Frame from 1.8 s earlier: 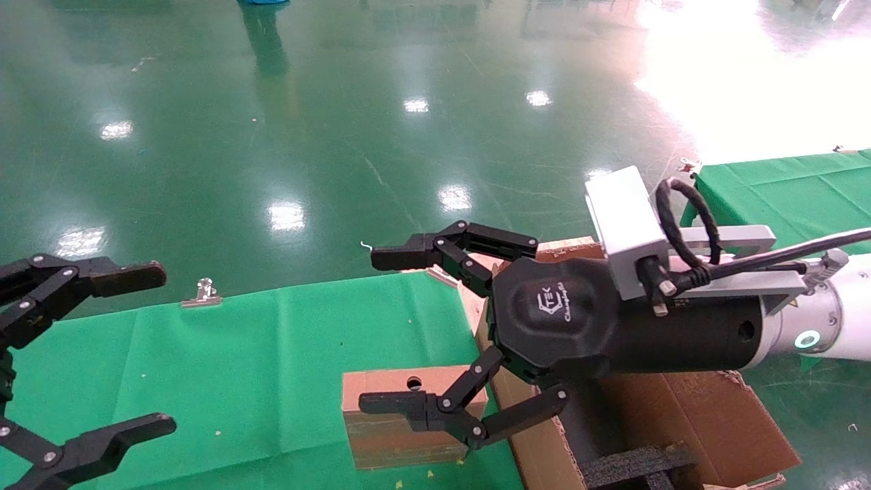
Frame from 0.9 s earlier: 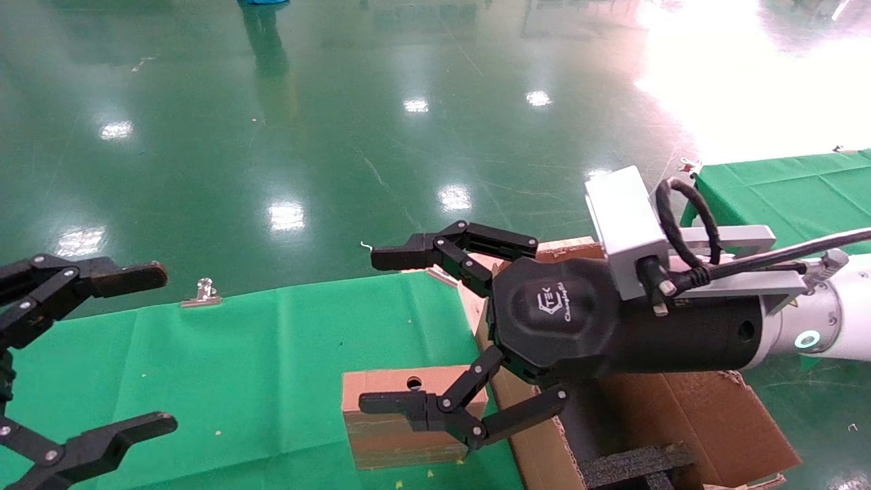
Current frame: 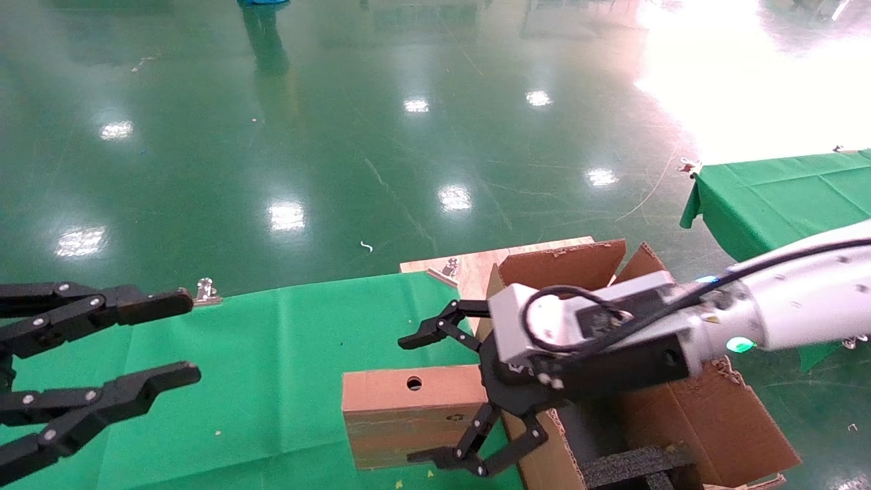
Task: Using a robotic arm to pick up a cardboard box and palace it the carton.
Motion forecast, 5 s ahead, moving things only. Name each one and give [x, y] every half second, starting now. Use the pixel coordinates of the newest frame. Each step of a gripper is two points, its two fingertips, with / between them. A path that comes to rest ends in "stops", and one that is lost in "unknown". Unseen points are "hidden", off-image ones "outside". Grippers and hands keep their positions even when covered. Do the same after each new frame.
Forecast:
small brown cardboard box: [414, 416] [414, 416] [414, 416] [414, 416] [414, 416] [411, 415] [409, 393] [428, 264] [451, 209] [552, 224] [643, 277]
robot's left gripper: [86, 403]/[80, 317] [96, 371]/[93, 340] [97, 358]/[96, 351] [97, 358]/[96, 351] [96, 371]/[93, 340] [85, 403]/[80, 317] [67, 432]/[61, 302] [62, 440]/[56, 299] stops
robot's right gripper: [405, 446]/[397, 353] [424, 435]/[409, 361] [423, 426]/[403, 362] [433, 421]/[409, 362] [432, 419]/[409, 365] [424, 413]/[409, 376] [418, 390]/[410, 370] [430, 273]/[424, 253] [453, 196]/[448, 174] [549, 205]/[545, 184] [643, 251]/[641, 231]

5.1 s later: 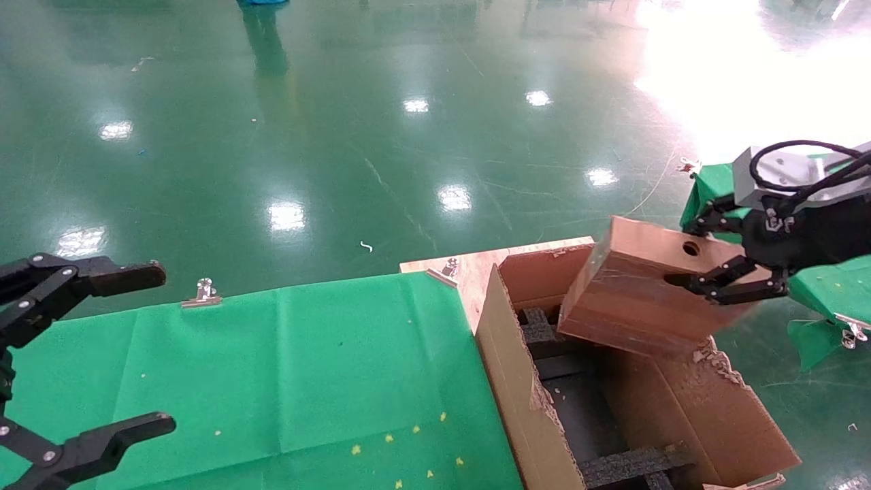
small brown cardboard box: [660, 289] [669, 305] [678, 321] [678, 332] [670, 335] [677, 336] [681, 340] [670, 354] [660, 367] [654, 377] [651, 382]
robot's right gripper: [654, 259]/[653, 240] [667, 275]/[673, 261] [685, 299]/[695, 290] [687, 303]/[697, 294] [678, 303]/[691, 297] [680, 307]/[693, 302] [684, 315]/[698, 309] [675, 328]/[689, 323] [663, 340]/[677, 336] [654, 355]/[667, 351] [650, 366]/[662, 362]

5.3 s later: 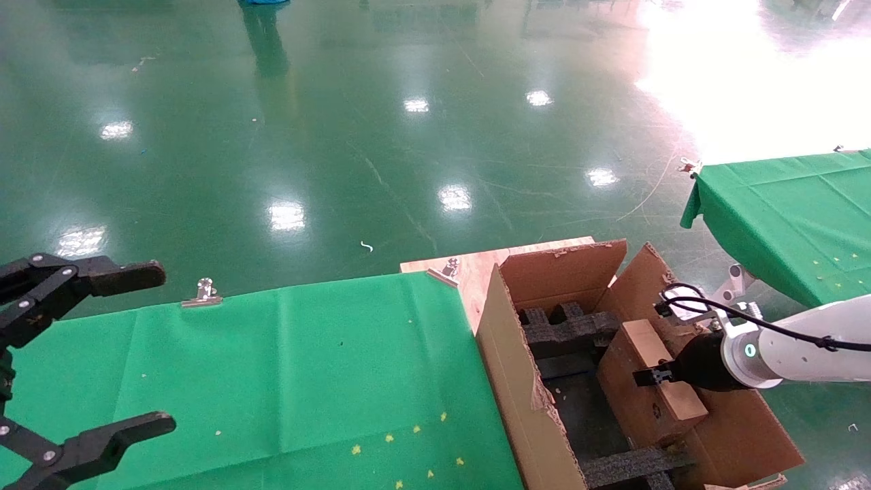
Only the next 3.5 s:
small brown cardboard box: [651, 384] [640, 380] [626, 400] stops
robot's right gripper: [648, 369]/[660, 365] [646, 369]/[664, 364] [633, 353]/[666, 343] [571, 269]/[611, 256] [509, 232]/[548, 213] [488, 238]/[525, 215] [434, 266]/[467, 230] [387, 303]/[412, 247]

